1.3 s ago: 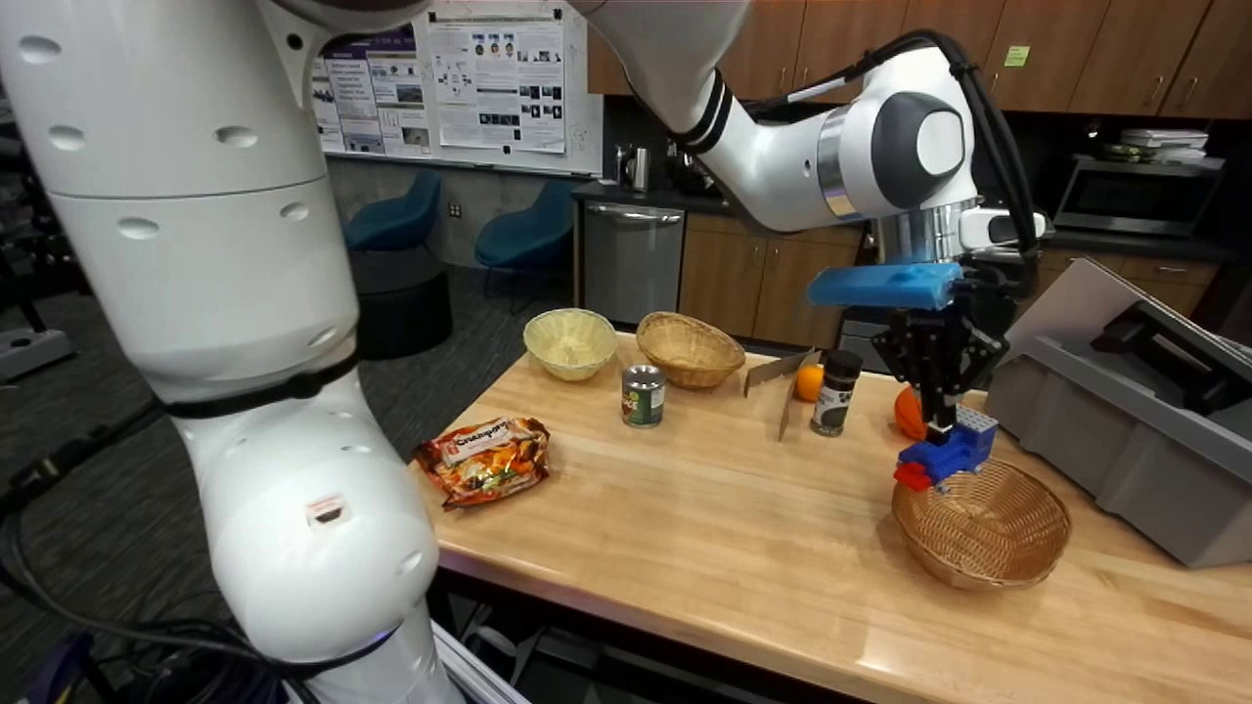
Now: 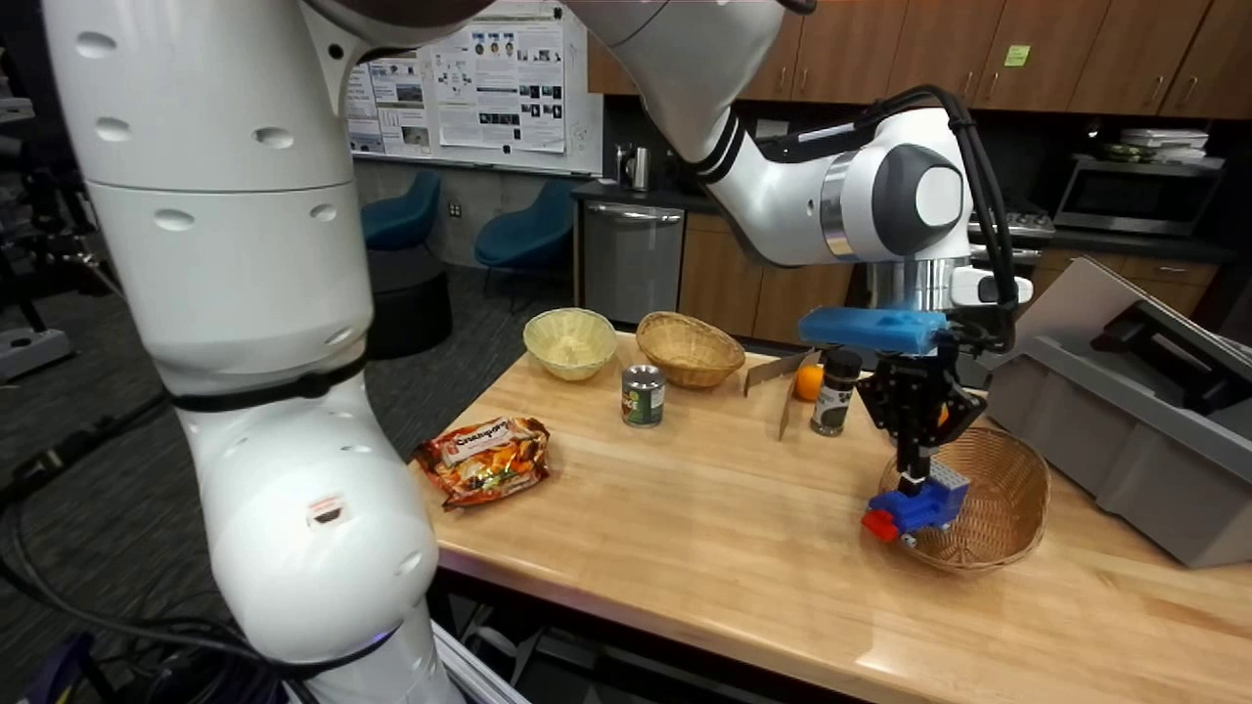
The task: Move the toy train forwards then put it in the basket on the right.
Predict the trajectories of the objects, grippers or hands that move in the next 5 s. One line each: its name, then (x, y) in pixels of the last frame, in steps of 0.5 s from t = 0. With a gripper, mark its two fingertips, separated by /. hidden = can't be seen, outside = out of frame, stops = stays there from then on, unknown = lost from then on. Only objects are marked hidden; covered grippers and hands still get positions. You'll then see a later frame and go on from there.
blue and red toy train: (917, 505) (916, 495) (914, 486) (914, 485) (934, 503) (960, 523) (987, 542) (998, 550) stops
brown wicker basket: (966, 499) (970, 503) (974, 508) (974, 510) (981, 516) (987, 522) stops
gripper: (918, 478)/(908, 474) (912, 473)/(902, 469) (914, 463)/(904, 459) (916, 459)/(906, 455) (920, 460)/(902, 454) (940, 462)/(884, 442) (947, 457)/(875, 433) (931, 455)/(862, 431) (862, 469)/(803, 443) stops

